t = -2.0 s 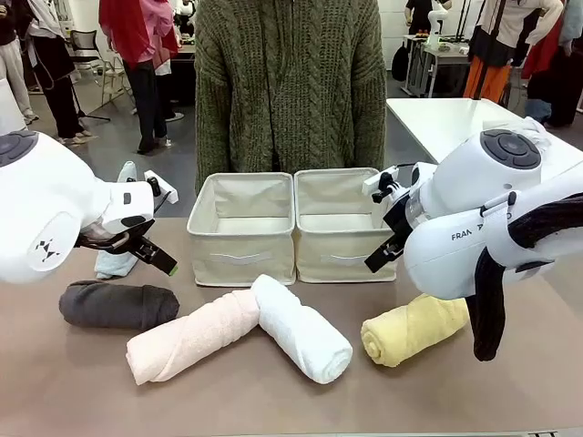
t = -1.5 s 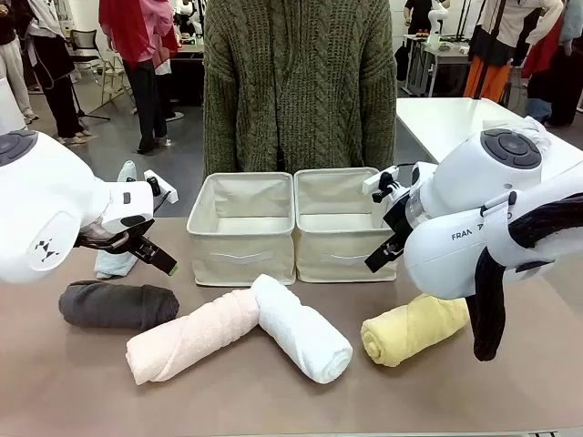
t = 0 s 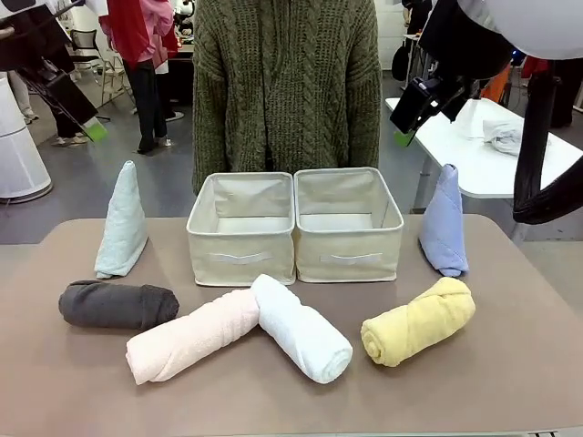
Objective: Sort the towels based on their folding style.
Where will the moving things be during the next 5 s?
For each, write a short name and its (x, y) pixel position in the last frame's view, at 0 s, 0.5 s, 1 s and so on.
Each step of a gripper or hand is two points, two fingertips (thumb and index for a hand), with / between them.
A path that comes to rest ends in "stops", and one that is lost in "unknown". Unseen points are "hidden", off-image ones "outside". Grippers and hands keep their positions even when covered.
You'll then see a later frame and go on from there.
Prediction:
hand on the right: outside outside outside outside outside outside outside (416, 105)/(436, 123) (413, 180)/(448, 211) (403, 273)/(431, 319) (406, 293)/(426, 339)
robot's left gripper: (99, 138)/(68, 112) (103, 150)/(73, 126) (21, 114)/(33, 107) outside outside outside outside outside outside outside outside
robot's right gripper: (446, 117)/(400, 141) (446, 119)/(401, 141) (506, 89)/(506, 83) outside outside stops

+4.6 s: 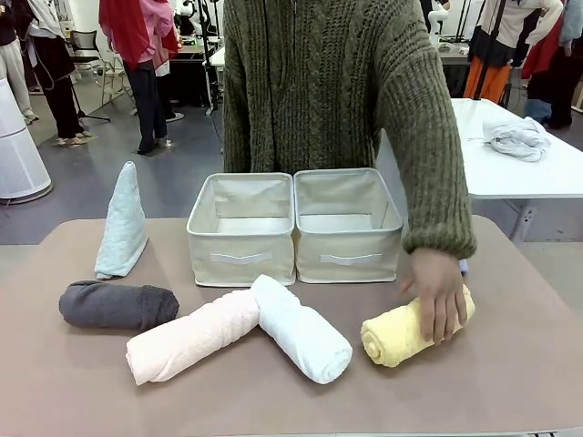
rolled yellow towel: (418, 322) (417, 318) (416, 271) (390, 149) (354, 121) (344, 152) (342, 191) (340, 208) stops
mint triangle-folded towel: (122, 228) (122, 228) (122, 228) (122, 228) (122, 228) (122, 228) (122, 228) (122, 228) (122, 228) (111, 222) (43, 193)
hand on the left: outside outside outside outside (256, 177)/(251, 187) (273, 169)/(270, 181) (295, 160)/(294, 174) (298, 157)/(300, 171) (289, 158)/(293, 171) outside outside
hand on the right: (401, 290)/(427, 340) (407, 293)/(426, 338) (410, 244)/(428, 289) (395, 124)/(401, 164) (364, 98)/(352, 126) (349, 132)/(338, 157) (338, 176)/(333, 200) (335, 189)/(333, 212) (337, 181)/(337, 202) (366, 179)/(370, 194) outside
robot's left gripper: outside outside (88, 168)/(61, 153) (106, 190)/(79, 178) (110, 189)/(83, 177) (124, 196)/(98, 184) (138, 192)/(110, 181) (134, 192)/(124, 188) (130, 191)/(126, 189) (127, 190)/(122, 187) (51, 140)/(47, 136)

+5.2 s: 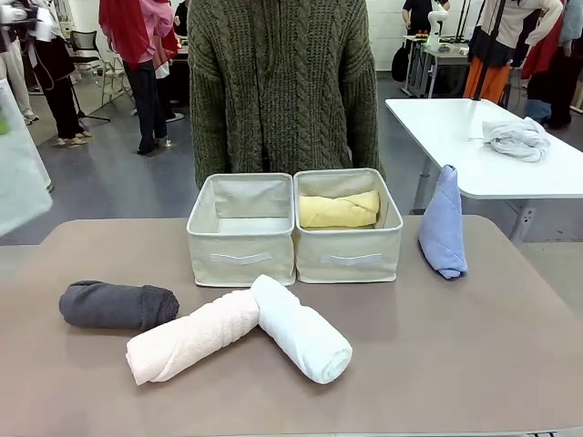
rolled white towel: (302, 330) (302, 330) (302, 330) (302, 330) (302, 330) (302, 330) (306, 320) (321, 257) (340, 169) (351, 134) (349, 181)
mint triangle-folded towel: (4, 177) (0, 202) (4, 198) (7, 193) hidden hidden hidden hidden hidden hidden (26, 167)
hand on the left: outside outside outside (266, 160)/(251, 184) (300, 275)/(280, 310) (304, 301)/(284, 345) (307, 292)/(288, 340) (315, 227)/(303, 276) (327, 147)/(332, 186) (337, 119)/(354, 144) (345, 162)/(356, 189)
hand on the right: outside outside outside (395, 204)/(400, 212) (393, 198)/(397, 208) (390, 195)/(395, 203) (390, 194)/(394, 203) (392, 198)/(397, 208) (390, 191)/(395, 204) (384, 175)/(390, 192) (382, 167)/(387, 184)
robot's left gripper: (1, 132)/outside outside (9, 137)/(10, 132) outside outside outside outside outside outside outside (38, 124)/(42, 118)

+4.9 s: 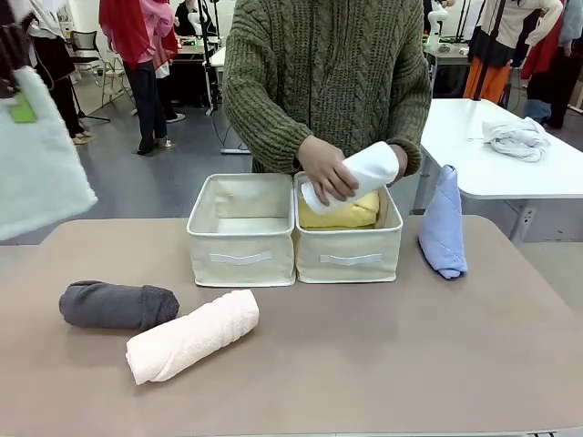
rolled white towel: (351, 178) (343, 194) (342, 214) (341, 223) stops
mint triangle-folded towel: (25, 166) (32, 170) (32, 170) (135, 162) (157, 159) (156, 160) (127, 164) (157, 169) (225, 175) (241, 191) (246, 204)
hand on the left: (345, 159)/(357, 187) (343, 175)/(351, 198) (351, 198)/(352, 223) (349, 208)/(352, 231) (350, 198)/(354, 225) (323, 177)/(326, 200) (256, 175)/(254, 189) outside outside outside outside
hand on the right: (384, 168)/(388, 184) (374, 163)/(383, 184) (370, 168)/(383, 183) (373, 167)/(383, 182) (388, 192)/(395, 203) (394, 202)/(399, 211) outside outside outside outside (393, 198)/(397, 210)
robot's left gripper: (26, 120)/(31, 114) (40, 126)/(44, 120) (40, 125)/(44, 119) (145, 123)/(149, 117) (191, 122)/(195, 117) (174, 122)/(178, 117) (100, 117)/(107, 110) (204, 141)/(208, 135) (252, 144)/(255, 140) (262, 160)/(265, 155) (271, 178)/(274, 174)

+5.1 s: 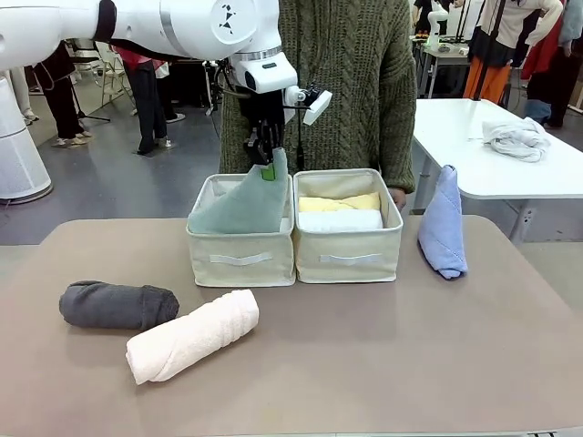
rolled pale pink towel: (193, 337) (193, 337) (193, 337) (193, 337) (193, 337) (193, 337) (193, 337) (193, 337) (192, 336) (192, 328) (209, 272)
mint triangle-folded towel: (248, 206) (256, 215) (248, 228) (260, 229) (260, 229) (260, 229) hidden hidden hidden hidden hidden
hand on the right: (393, 198)/(397, 210) (393, 192)/(396, 207) (393, 165)/(388, 175) (377, 132)/(377, 142) (355, 130)/(366, 149) (290, 140)/(297, 165) (249, 211)/(251, 242) (209, 282)/(206, 320) (193, 311)/(189, 358) (196, 303)/(191, 351) (217, 244)/(207, 291)
robot's left gripper: (272, 180)/(276, 176) (280, 186)/(283, 182) (261, 206)/(264, 202) (258, 208)/(266, 198) (236, 183)/(252, 163) (61, 133)/(82, 101) (10, 163)/(31, 129) (11, 162)/(31, 128) outside outside outside

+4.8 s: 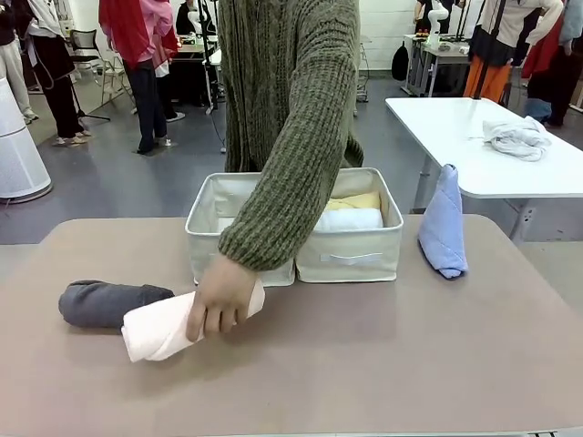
rolled pale pink towel: (192, 318) (235, 202) (287, 104) (330, 138) (343, 191) (346, 211) (348, 223) (346, 231) (346, 237) stops
hand on the left: outside outside (245, 171)/(237, 180) (290, 159)/(288, 169) (299, 162)/(302, 172) (300, 165)/(303, 176) (301, 167)/(303, 179) (302, 168)/(303, 180) (302, 166)/(303, 178) (299, 158)/(303, 168) outside
hand on the right: (200, 291)/(191, 340) (244, 174)/(232, 219) (293, 76)/(277, 112) (339, 114)/(323, 143) (347, 171)/(336, 198) (342, 193)/(339, 219) (336, 207)/(341, 232) (327, 215)/(337, 237) (326, 219)/(337, 238) (334, 203)/(345, 225) (347, 174)/(355, 187)
robot's right gripper: outside outside outside outside outside/(573, 103) (519, 148)/(490, 146) (531, 141)/(501, 139) (514, 146)/(483, 145) (489, 163)/(453, 165) (476, 177)/(441, 178) (472, 186)/(438, 186)

